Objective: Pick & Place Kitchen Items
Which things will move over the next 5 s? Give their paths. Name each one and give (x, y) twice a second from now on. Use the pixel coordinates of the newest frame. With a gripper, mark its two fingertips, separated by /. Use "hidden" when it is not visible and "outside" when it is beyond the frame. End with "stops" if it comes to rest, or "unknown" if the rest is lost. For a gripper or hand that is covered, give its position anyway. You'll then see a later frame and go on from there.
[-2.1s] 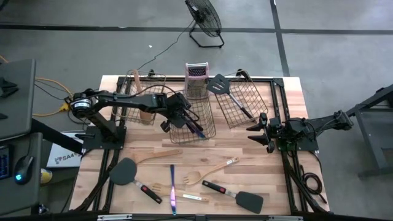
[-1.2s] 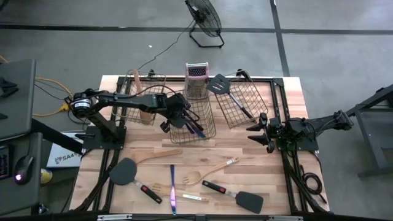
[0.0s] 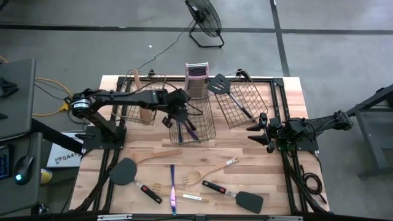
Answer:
robot's left gripper: (186, 111)/(185, 113) (186, 104)/(185, 107) (175, 107)/(176, 110) (170, 131)/(171, 133) (167, 150)/(169, 153) (167, 161)/(169, 164) (165, 172)/(167, 174) (163, 175)/(170, 181) (164, 180)/(172, 184) (167, 181)/(175, 184) (169, 182)/(178, 183)

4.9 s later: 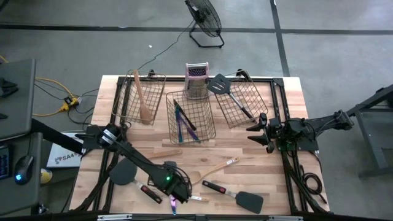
iridescent table knife: (173, 190) (174, 190) (174, 190) (173, 191) (171, 191) (171, 192) (174, 186) (185, 168) (189, 141) (190, 123) (191, 113)
robot's left gripper: (167, 181)/(176, 182) (170, 184)/(178, 184) (172, 186)/(176, 186) (172, 186)/(173, 187) (171, 186)/(172, 186) (172, 186)/(173, 186) (179, 178)/(180, 179) (189, 163)/(190, 164) (193, 137)/(194, 138) (194, 118)/(195, 119) (199, 104)/(200, 105)

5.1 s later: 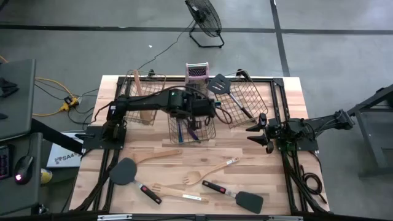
iridescent table knife: (192, 111) (190, 113) (189, 115) (188, 116) (188, 116) stops
robot's left gripper: (199, 102)/(200, 103) (194, 108)/(193, 108) (193, 119)/(192, 119) (192, 118)/(191, 119) (192, 118)/(191, 118) (192, 119)/(191, 120) (191, 120)/(191, 121) (191, 122)/(191, 122) (192, 121)/(190, 123) (192, 120)/(190, 121) (192, 117)/(192, 117)

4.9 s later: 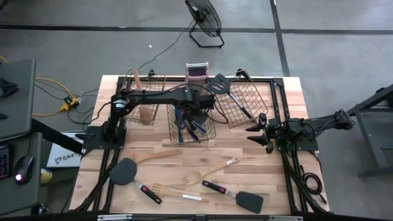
robot's left gripper: (193, 116)/(193, 116) (186, 125)/(186, 125) (177, 134)/(177, 134) (167, 149)/(167, 149) (153, 160)/(153, 160) (141, 168)/(141, 168) (142, 174)/(140, 176) (142, 178)/(137, 184) (142, 182)/(136, 188) stops

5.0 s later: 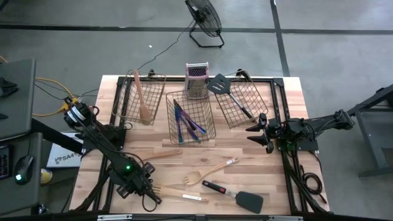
round black spatula: (134, 180) (136, 180) (136, 179) (135, 180) (140, 177) (150, 170) (160, 162) (172, 149) (184, 136) (193, 124) (194, 118)
robot's left gripper: (144, 183)/(136, 190) (144, 183)/(140, 187) (143, 184)/(141, 186) (142, 186)/(139, 188) (143, 184)/(141, 186) (151, 177)/(149, 180) (168, 165)/(166, 168) (182, 148)/(181, 152) (193, 134)/(193, 137) (199, 122)/(199, 126) (201, 117)/(202, 121)
robot's right gripper: (247, 137)/(246, 131) (247, 137)/(246, 131) (247, 137)/(246, 131) (247, 137)/(246, 131) (247, 137)/(246, 131) (247, 137)/(246, 131) (247, 137)/(246, 131) (247, 137)/(246, 131) (248, 136)/(246, 130) (252, 125)/(249, 121) (239, 123)/(237, 117)

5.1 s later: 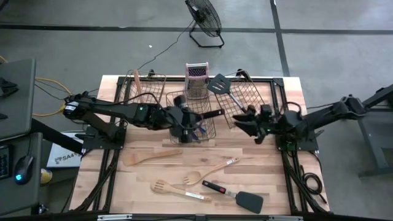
round black spatula: (194, 117) (192, 112) (192, 109) (192, 108) (192, 109) (192, 108) (204, 101) (223, 91) (242, 81) stops
robot's left gripper: (200, 114)/(201, 117) (197, 105)/(198, 108) (196, 104)/(197, 107) (195, 105)/(196, 108) (195, 105)/(196, 108) (196, 105)/(197, 110) (194, 105)/(197, 113) (191, 109)/(194, 117) stops
robot's right gripper: (235, 123)/(233, 117) (218, 114)/(219, 110) (211, 109)/(214, 104) (212, 102)/(214, 97) (211, 99)/(213, 95) (212, 98)/(212, 97) (217, 92)/(218, 91) (234, 85)/(235, 84) (239, 80)/(240, 79) (231, 89)/(231, 88) (230, 99)/(230, 98)

